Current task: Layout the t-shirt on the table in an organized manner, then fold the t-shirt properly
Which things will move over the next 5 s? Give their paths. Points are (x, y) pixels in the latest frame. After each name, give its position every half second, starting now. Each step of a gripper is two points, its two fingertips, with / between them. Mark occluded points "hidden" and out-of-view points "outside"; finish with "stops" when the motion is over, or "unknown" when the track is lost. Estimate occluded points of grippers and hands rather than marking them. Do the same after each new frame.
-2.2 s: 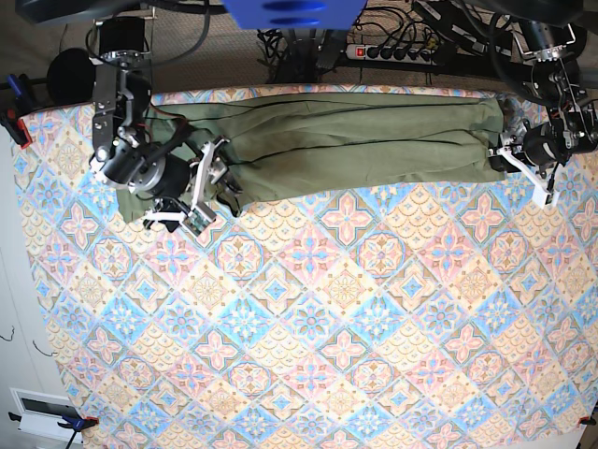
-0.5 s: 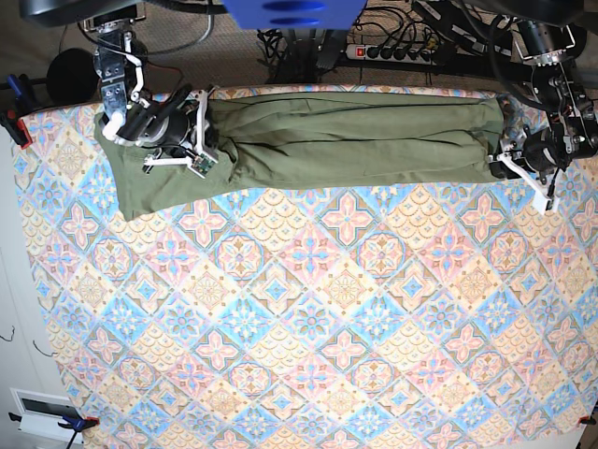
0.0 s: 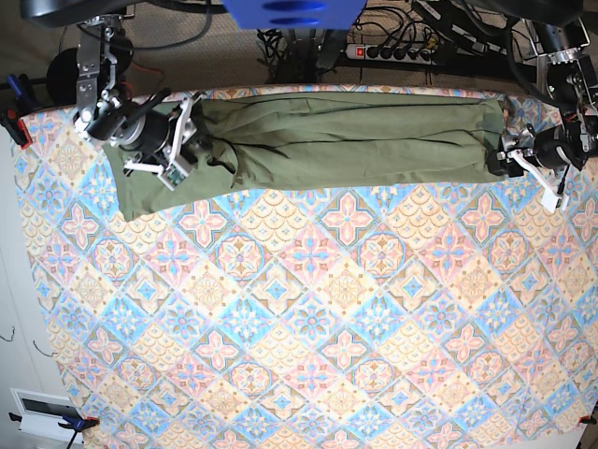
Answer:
green t-shirt: (293, 145) (293, 145) (293, 145) (311, 154) (317, 163) (293, 161) (285, 159) stops
robot's left gripper: (514, 156)/(489, 157) (510, 130)/(486, 132) (476, 134)/(465, 135) (500, 169)/(497, 170) (503, 193)/(500, 194) (418, 186)/(415, 187) (376, 180)/(373, 180) (382, 170)/(363, 168) (432, 183)/(405, 182) (430, 159)/(405, 150) (450, 162)/(433, 152)
robot's right gripper: (201, 140)/(189, 151) (197, 143)/(185, 154) (197, 143)/(184, 154) (191, 146)/(179, 156) (181, 151)/(168, 161) (170, 155)/(157, 165) (157, 166)/(143, 174) stops

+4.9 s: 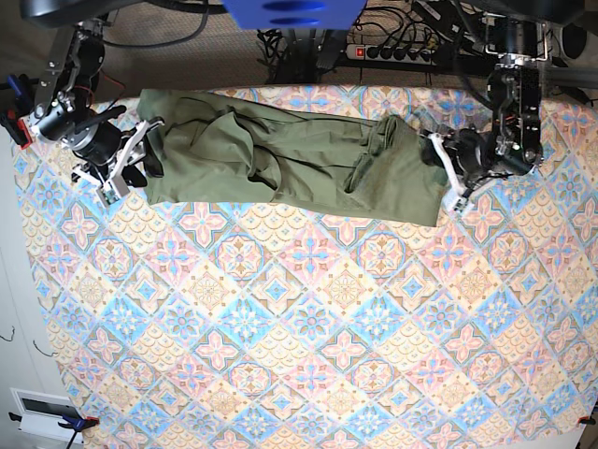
robot's left gripper: (448, 159)/(431, 150) (433, 166)/(417, 156) (370, 178)/(336, 158) (337, 175)/(329, 171) (338, 184)/(337, 184) (353, 181)/(334, 179) (337, 176)/(332, 175) (345, 207)/(345, 207) (352, 183)/(330, 177) (368, 181)/(340, 175) (351, 170)/(329, 164)

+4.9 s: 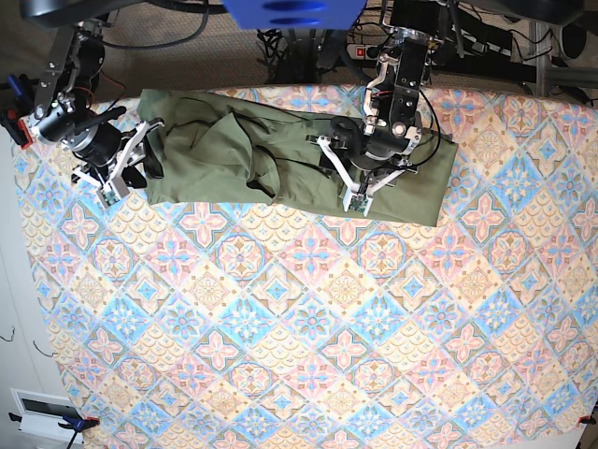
green t-shirt: (289, 158) (289, 158) (289, 159) (289, 158) (287, 158) (286, 158) (283, 158) (275, 159) (269, 159) stops
robot's left gripper: (352, 169)/(325, 162) (351, 173)/(350, 172) (346, 200)/(345, 200) (346, 190)/(334, 188) (409, 176)/(386, 178) (441, 159)/(426, 165) (422, 158)/(406, 163) (409, 150)/(393, 154) (405, 147)/(389, 150) stops
robot's right gripper: (159, 166)/(145, 174) (159, 165)/(145, 173) (165, 167)/(151, 175) (164, 167)/(150, 175) (164, 167)/(150, 175) (164, 168)/(150, 176) (163, 159)/(149, 167) (159, 153)/(145, 159) (148, 158)/(123, 165) (155, 148)/(131, 153) (173, 138)/(151, 142)

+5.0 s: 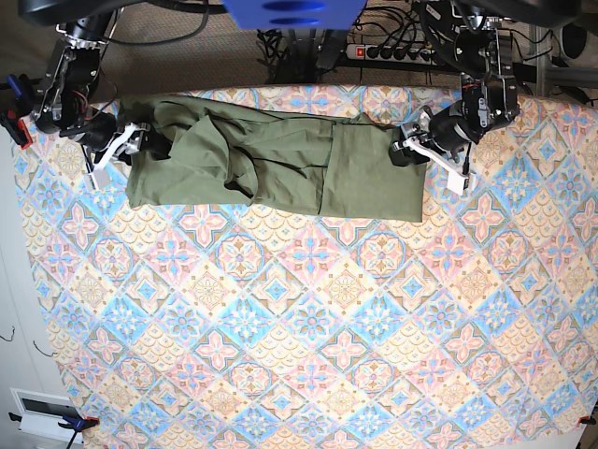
green t-shirt: (270, 159) (272, 159) (252, 183) (236, 194) (268, 196) (288, 194) (293, 194) (300, 195) (305, 195) (306, 193) (306, 188)
robot's left gripper: (405, 148)/(389, 151) (403, 148)/(387, 151) (353, 166)/(337, 169) (342, 164)/(326, 168) (377, 165)/(361, 168) (374, 165)/(358, 168) (353, 171)/(336, 172) (355, 170)/(338, 171) (372, 158)/(355, 157) (378, 156)/(361, 152) (347, 169)/(330, 165)
robot's right gripper: (173, 138)/(151, 142) (171, 135)/(169, 135) (144, 174)/(142, 174) (109, 200)/(106, 200) (186, 214)/(184, 216) (259, 208)/(257, 210) (313, 193)/(311, 194) (334, 185)/(332, 188) (355, 181)/(339, 204) (307, 213)/(290, 228) (286, 190)/(279, 198)

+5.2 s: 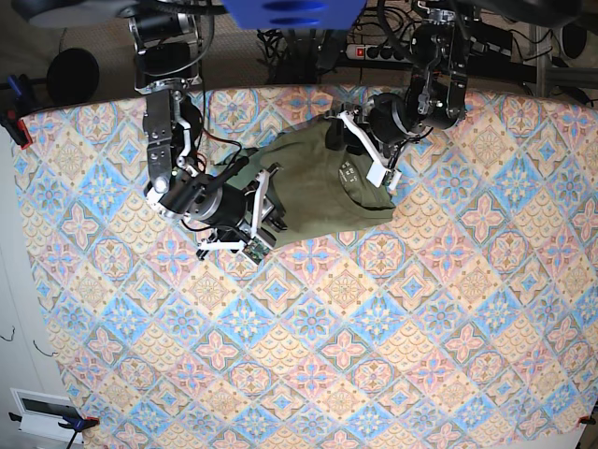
green t-shirt: (306, 186) (305, 187) (304, 188) (294, 190) (273, 192) (261, 195) (261, 198) (261, 198) (224, 212) (187, 226) (156, 236)
robot's left gripper: (348, 140)/(330, 135) (352, 151)/(335, 145) (327, 130)/(326, 129) (331, 162)/(330, 162) (325, 198)/(324, 198) (291, 226)/(290, 226) (366, 226)/(365, 226) (388, 208)/(387, 208) stops
robot's right gripper: (275, 218)/(267, 226) (271, 248)/(262, 256) (277, 239)/(270, 246) (238, 214)/(232, 222) (185, 172)/(178, 180) (186, 157)/(181, 161) (274, 188)/(270, 192) (301, 174)/(297, 177) (279, 178)/(276, 180) (213, 207)/(210, 210) (175, 219)/(172, 222)

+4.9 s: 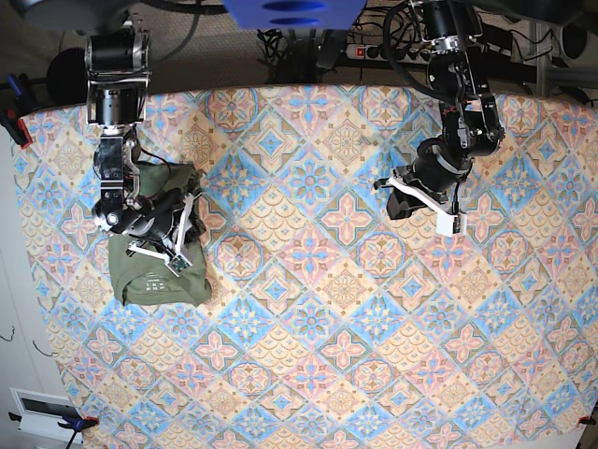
green t-shirt: (157, 237) (150, 235) (145, 233) (146, 228) (146, 225) (146, 224) stops
robot's left gripper: (386, 206)/(385, 206) (384, 208)/(383, 208) (383, 208)/(382, 208) (383, 208)/(382, 208) (384, 206)/(383, 207) (384, 206)/(383, 206) (384, 205)/(383, 205) (401, 170)/(400, 170) (407, 118)/(406, 118) (418, 51)/(417, 51) (422, 20)/(421, 20)
robot's right gripper: (184, 222)/(180, 225) (162, 210)/(158, 213) (130, 192)/(126, 194) (148, 179)/(144, 181) (147, 162)/(143, 165) (135, 168)/(131, 170) (114, 165)/(110, 166) (83, 157)/(79, 158) (78, 114)/(74, 115) (87, 41)/(83, 41) outside

